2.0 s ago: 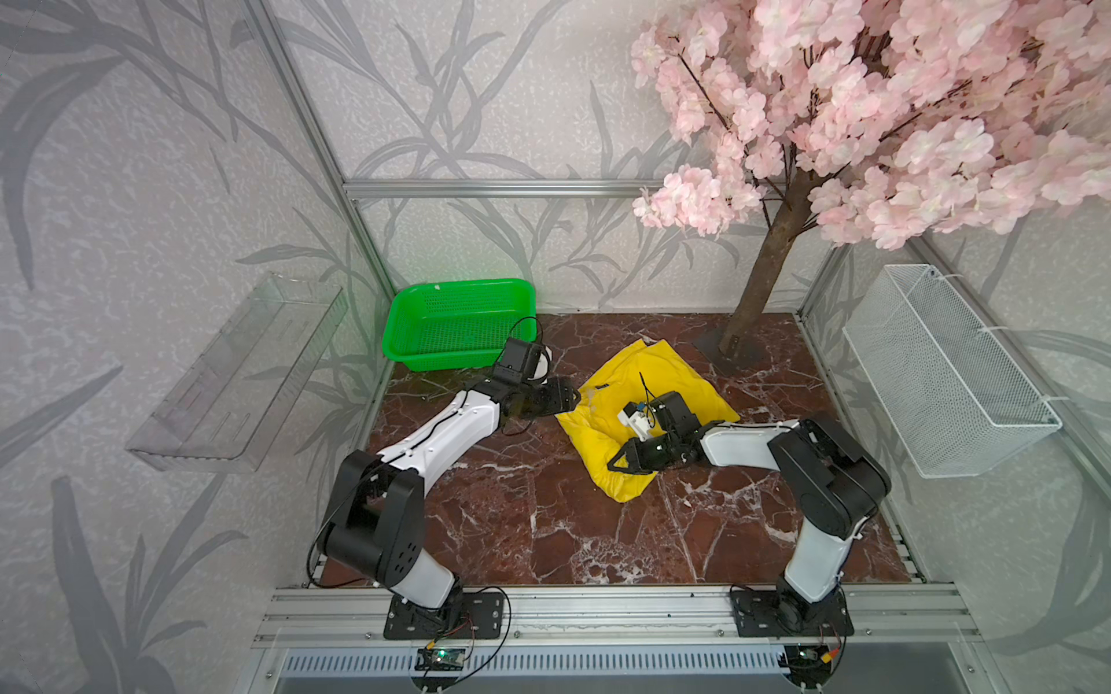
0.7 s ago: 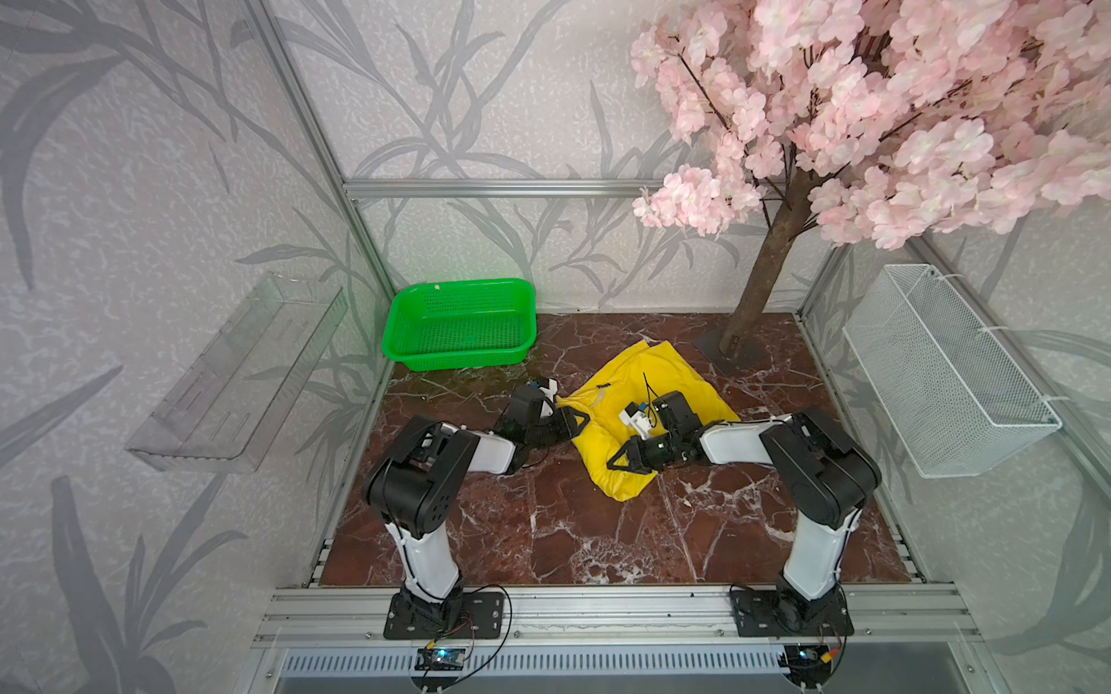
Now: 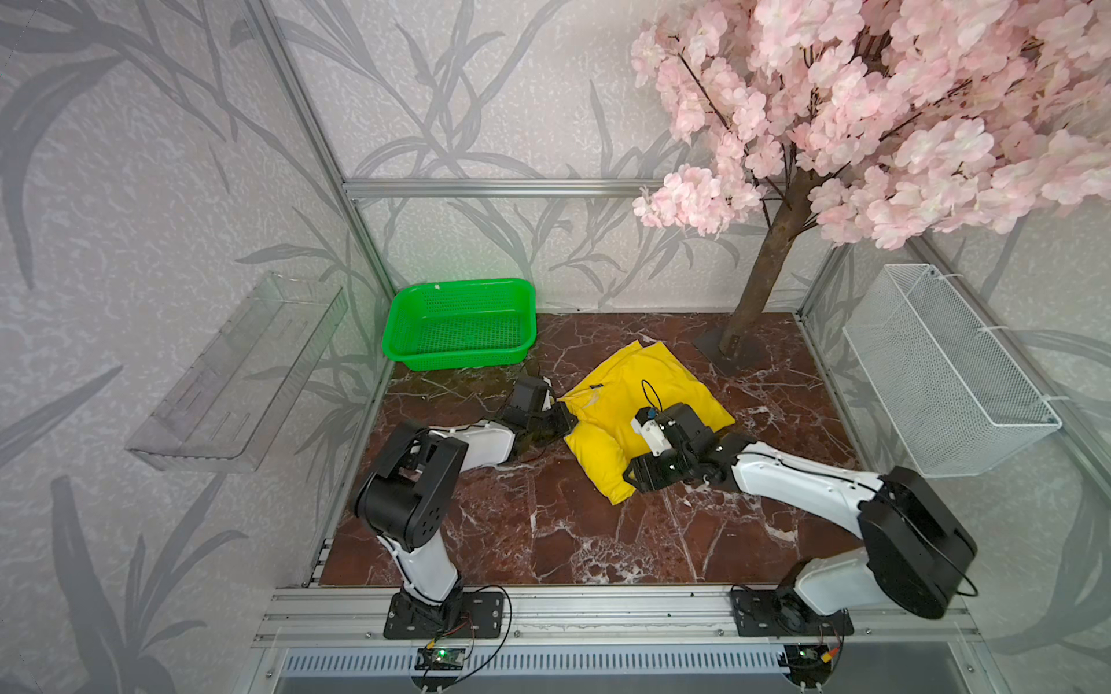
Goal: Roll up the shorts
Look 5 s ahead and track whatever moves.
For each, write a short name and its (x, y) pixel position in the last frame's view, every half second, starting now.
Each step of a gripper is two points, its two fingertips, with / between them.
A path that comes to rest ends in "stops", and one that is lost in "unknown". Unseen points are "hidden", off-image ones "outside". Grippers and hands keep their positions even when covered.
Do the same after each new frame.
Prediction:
yellow shorts: (644, 415) (641, 413) (638, 418) (635, 424) (634, 427) stops
robot's left gripper: (572, 421)/(574, 420) (571, 421)/(573, 419) (570, 423)/(572, 421) (556, 433)/(568, 423) (550, 404)/(574, 388) (555, 424)/(578, 409) (581, 416)/(582, 415) (567, 414)/(570, 411) (563, 427)/(566, 424) stops
robot's right gripper: (624, 478)/(645, 470) (594, 487)/(626, 453) (596, 485)/(615, 459) (599, 481)/(602, 477) (599, 476)/(602, 476) (592, 473)/(595, 473) (592, 471)/(597, 471) (601, 472)/(631, 459) (585, 496)/(617, 463) (576, 492)/(607, 459) (566, 491)/(600, 458)

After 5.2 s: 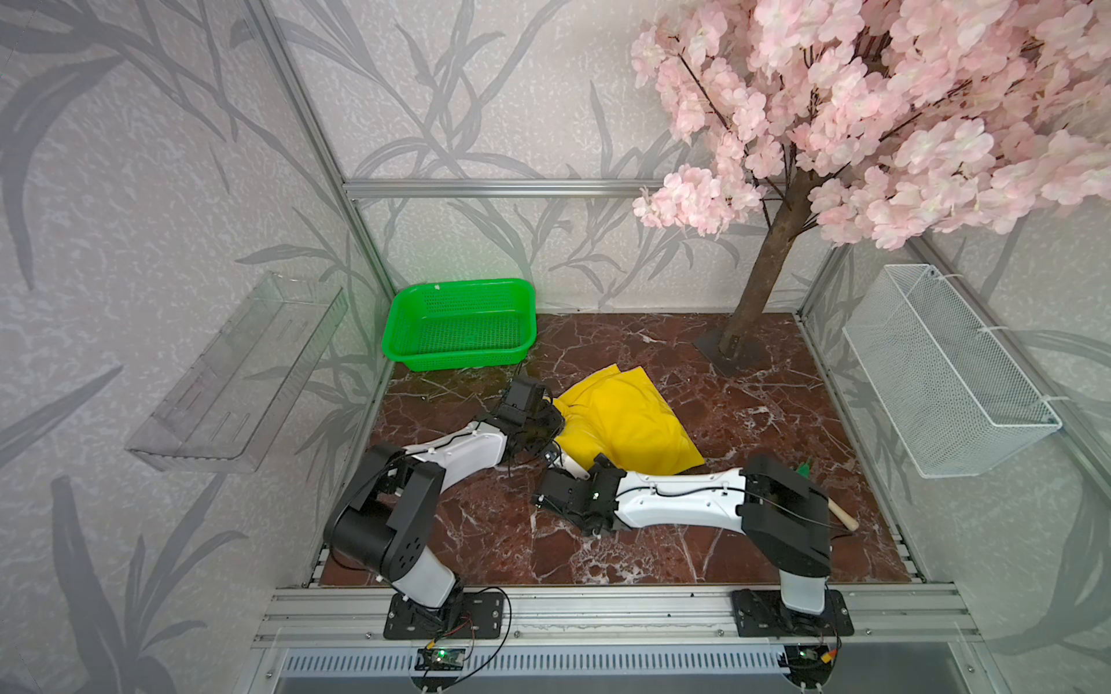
yellow shorts: (625, 429) (627, 431) (628, 434) (623, 434) (618, 434) (610, 435) (608, 443) (619, 451) stops
robot's left gripper: (560, 427)/(563, 423) (555, 423)/(567, 411) (545, 409)/(570, 389) (563, 420)/(586, 403) (589, 409)/(590, 407) (553, 433)/(556, 430) (547, 443)/(550, 439) (552, 436)/(556, 433) (553, 439)/(557, 436) (554, 439)/(558, 436) (537, 414)/(566, 397)
robot's right gripper: (571, 492)/(601, 463) (586, 480)/(588, 479) (592, 468)/(594, 468) (592, 466)/(593, 467) (593, 467)/(594, 468) (605, 456)/(607, 455) (608, 492)/(609, 491) (618, 484)/(641, 473) (592, 507)/(623, 470) (598, 499)/(608, 487) (620, 489)/(621, 488)

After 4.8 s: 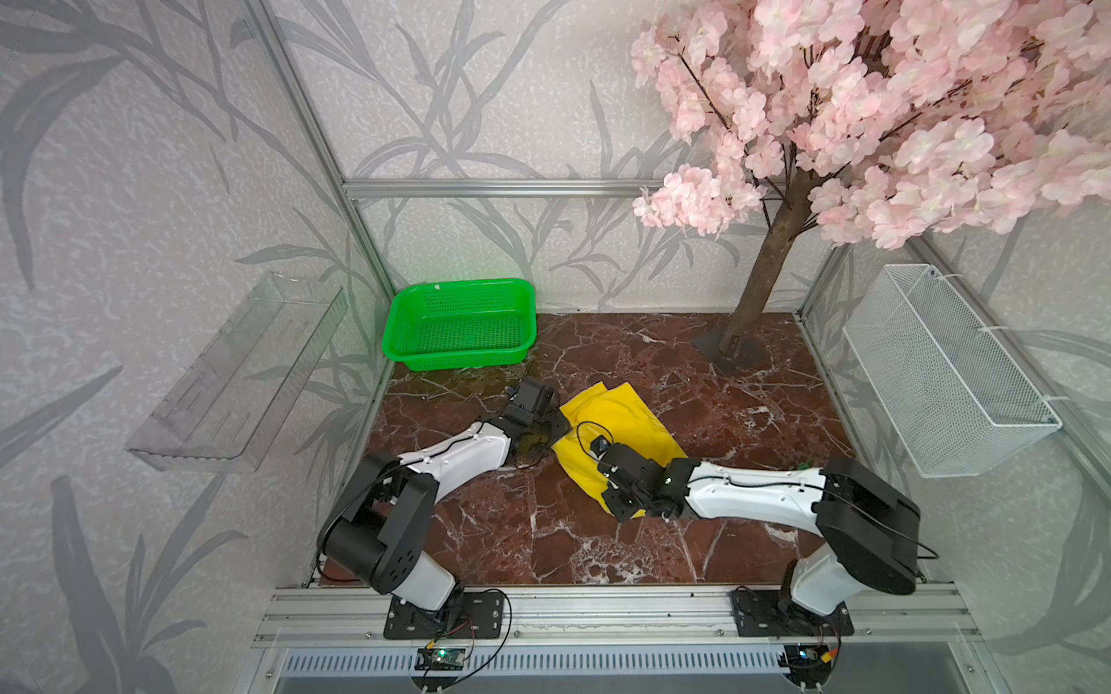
yellow shorts: (621, 448) (628, 448) (636, 446) (642, 446) (646, 439) (602, 422) (601, 419) (601, 418) (602, 417) (599, 424) (603, 437)
robot's left gripper: (547, 437)/(566, 422) (549, 370)/(583, 367) (561, 392)/(590, 399) (575, 403)/(599, 410) (597, 409)/(599, 409) (552, 429)/(554, 428) (547, 424)/(549, 423) (547, 423)/(550, 422) (551, 421)/(553, 420) (535, 424)/(557, 412) (528, 396)/(552, 385)
robot's right gripper: (612, 490)/(614, 489) (626, 484)/(627, 484) (633, 483)/(634, 484) (632, 482)/(632, 483) (638, 474)/(639, 474) (629, 443)/(637, 444) (637, 428)/(671, 406) (611, 474)/(632, 436) (615, 452)/(618, 447) (610, 469)/(611, 467) (604, 468)/(605, 468)

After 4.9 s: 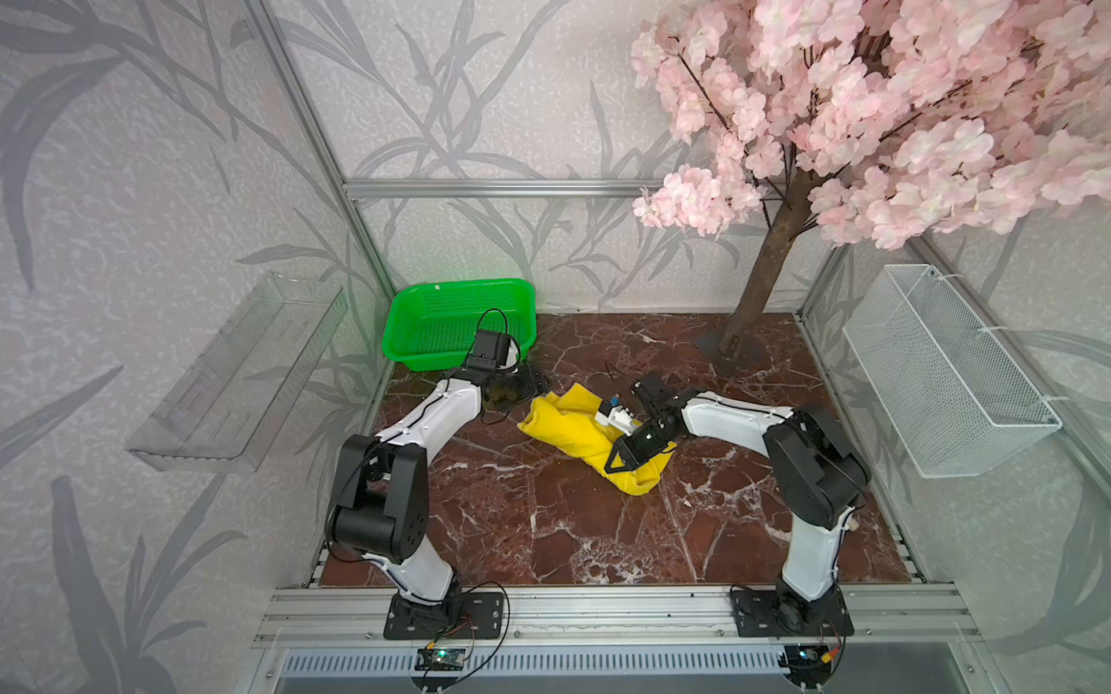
robot's left gripper: (526, 395)/(552, 383) (566, 403)/(588, 398) (573, 404)/(592, 399) (572, 403)/(592, 398) (576, 401)/(596, 396) (575, 400)/(596, 395) (576, 400)/(596, 394) (576, 400)/(596, 394) (557, 386)/(581, 378) (489, 379)/(514, 358) (479, 368)/(496, 343)
robot's right gripper: (606, 471)/(607, 471) (606, 460)/(607, 460) (610, 451)/(619, 455) (616, 444)/(636, 429) (605, 454)/(626, 435) (600, 417)/(633, 406) (599, 423)/(630, 413) (597, 426)/(617, 421) (602, 426)/(605, 425) (603, 432)/(607, 431) (603, 436)/(607, 435)

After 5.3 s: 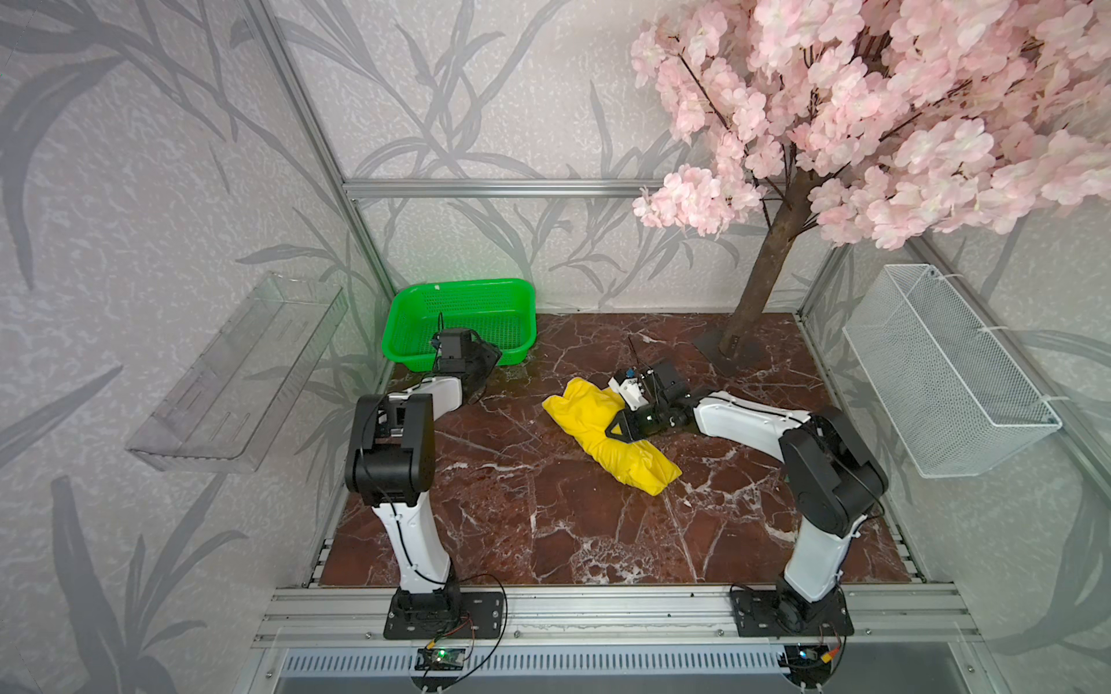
yellow shorts: (611, 435) (608, 430) (580, 396) (549, 325) (510, 350) (507, 378) (511, 379) (514, 376) stops
green plastic basket: (460, 324) (470, 319) (477, 331) (495, 352) (505, 359) (512, 364) (516, 366) (520, 364) stops
robot's left gripper: (485, 364)/(495, 347) (492, 359)/(494, 355) (494, 380)/(495, 376) (502, 407)/(504, 404) (509, 413)/(511, 409) (512, 413)/(514, 409) (510, 417)/(514, 410) (514, 410)/(518, 404) (516, 409)/(535, 383) (452, 375)/(493, 357) (428, 411)/(471, 399)
robot's right gripper: (606, 433)/(611, 432) (606, 427)/(610, 426) (599, 387)/(603, 386) (566, 312)/(571, 309) (500, 376)/(503, 372) (524, 380)/(528, 378) (512, 384)/(536, 376) (541, 321)/(570, 311) (612, 383)/(644, 372) (708, 380)/(752, 384) (740, 410)/(786, 418)

